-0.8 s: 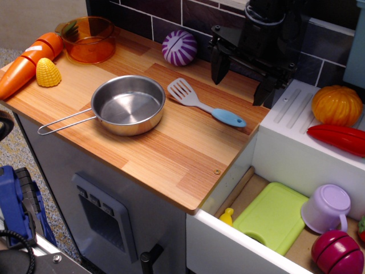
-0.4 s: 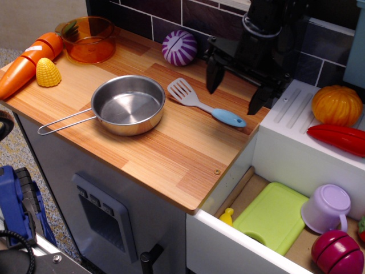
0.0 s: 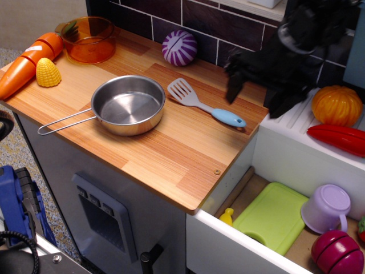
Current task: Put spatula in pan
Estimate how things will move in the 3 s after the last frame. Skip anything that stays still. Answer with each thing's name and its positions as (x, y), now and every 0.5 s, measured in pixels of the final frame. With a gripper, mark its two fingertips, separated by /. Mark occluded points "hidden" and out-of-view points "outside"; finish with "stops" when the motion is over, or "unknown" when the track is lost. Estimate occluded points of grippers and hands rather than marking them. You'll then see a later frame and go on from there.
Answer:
grey spatula with blue handle: (204, 106) (204, 106) (204, 106) (204, 106) (219, 102) (219, 94) (196, 84)
black robot gripper: (229, 103)/(272, 118) (223, 114)/(265, 121) (213, 121)/(255, 124) (209, 116)/(249, 117) (219, 119)/(246, 118) (218, 115)/(238, 115) (195, 106)/(216, 107)

